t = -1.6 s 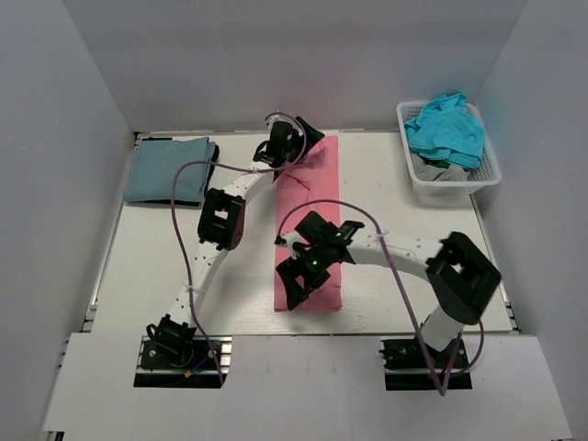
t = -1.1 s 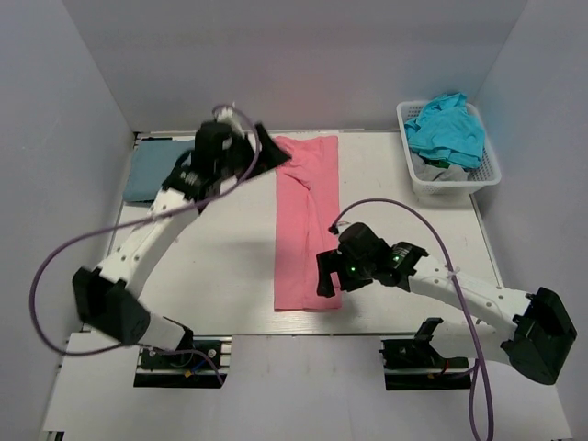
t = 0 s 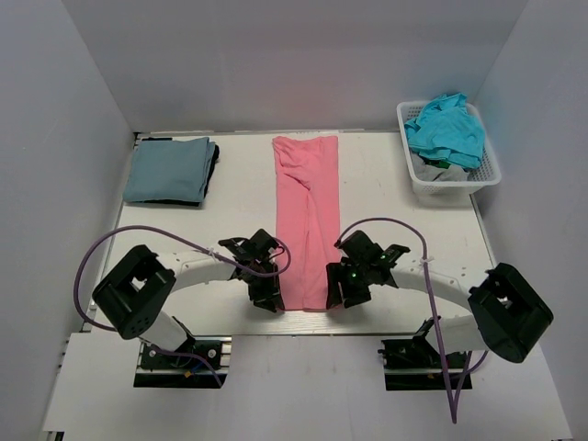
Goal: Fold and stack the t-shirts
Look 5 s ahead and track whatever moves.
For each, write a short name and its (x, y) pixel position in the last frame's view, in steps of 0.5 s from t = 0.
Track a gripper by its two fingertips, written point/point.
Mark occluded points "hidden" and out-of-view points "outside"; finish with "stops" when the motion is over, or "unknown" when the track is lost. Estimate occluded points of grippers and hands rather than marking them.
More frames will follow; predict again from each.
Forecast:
pink t-shirt: (308, 223) (307, 212) (307, 200) (308, 193) (308, 190) (308, 189) (308, 189) (308, 189) (308, 190) (307, 204) (309, 233)
robot's left gripper: (276, 310)/(284, 308) (283, 303)/(283, 303) (294, 251)/(294, 251) (291, 203)/(291, 203) (284, 197)/(284, 197) (286, 195)/(286, 195) (254, 169)/(274, 153) (266, 238)/(291, 228) (278, 238)/(288, 234) (283, 243)/(283, 243) (272, 273)/(272, 273)
robot's right gripper: (327, 307)/(344, 305) (334, 305)/(334, 305) (327, 253)/(327, 253) (329, 207)/(329, 207) (334, 194)/(334, 194) (330, 195)/(332, 196) (323, 161)/(342, 173) (334, 228)/(356, 238) (327, 230)/(339, 235) (331, 241)/(331, 241) (344, 275)/(344, 275)

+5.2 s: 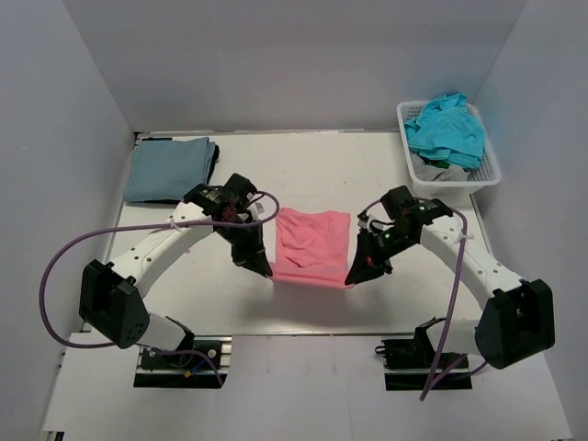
pink t-shirt: (311, 248) (311, 251) (313, 248) (312, 241) (310, 235) (310, 235) (310, 235) (310, 235) (310, 235) (313, 235) (307, 233)
robot's left gripper: (270, 274)/(270, 274) (272, 253)/(272, 253) (282, 220)/(282, 220) (285, 208)/(285, 208) (272, 204)/(297, 191) (281, 206)/(305, 193) (286, 220)/(310, 207) (282, 211)/(307, 201) (269, 232)/(297, 230) (278, 234)/(295, 233) (295, 230)/(295, 230)
robot's right gripper: (346, 283)/(346, 283) (346, 269)/(346, 269) (347, 242)/(347, 242) (342, 222)/(342, 222) (334, 198)/(351, 211) (330, 199)/(348, 209) (322, 205)/(338, 218) (326, 197)/(343, 207) (355, 194)/(378, 199) (366, 205)/(392, 210) (390, 210)/(416, 221)

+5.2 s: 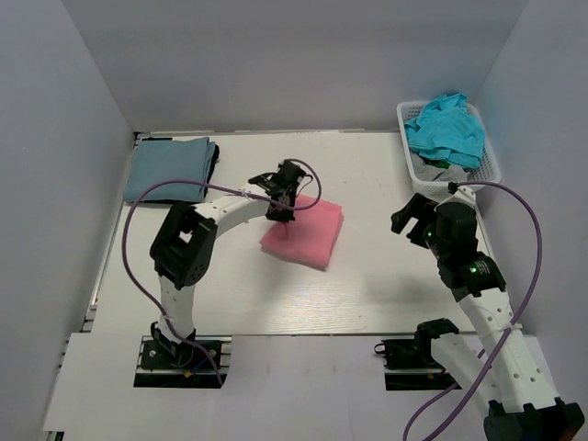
pink t-shirt: (303, 232) (263, 190) (224, 152) (199, 148) (184, 152) (177, 161) (172, 160) stops
robot's left gripper: (283, 219)/(283, 219) (250, 165)/(250, 165) (212, 137)/(212, 137) (182, 133)/(182, 133) (160, 149)/(160, 149) (152, 159)/(152, 159) (147, 158)/(147, 158) (145, 155)/(145, 155) (126, 157)/(152, 152) (160, 125)/(185, 119) (191, 141)/(214, 136)
robot's right gripper: (394, 215)/(421, 226) (395, 216)/(422, 228) (384, 208)/(411, 220) (374, 202)/(399, 213) (367, 202)/(391, 214) (363, 201)/(386, 212) (362, 198)/(386, 209) (362, 202)/(386, 214) (361, 204)/(385, 215) (366, 204)/(391, 214) (360, 212)/(384, 222)

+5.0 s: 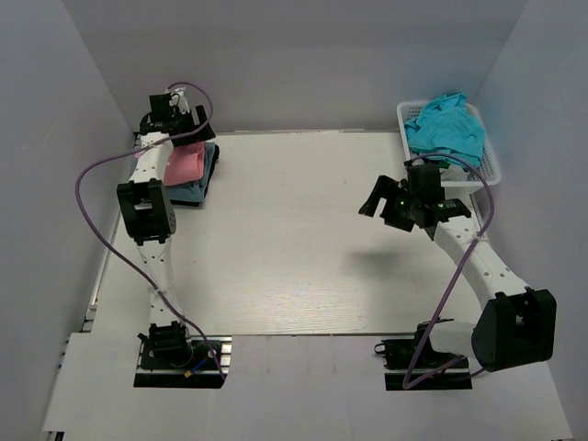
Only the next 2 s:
robot's left gripper: (191, 140)/(213, 135) (192, 142)/(214, 136) (192, 153)/(215, 147) (200, 184)/(221, 177) (174, 159)/(200, 147)

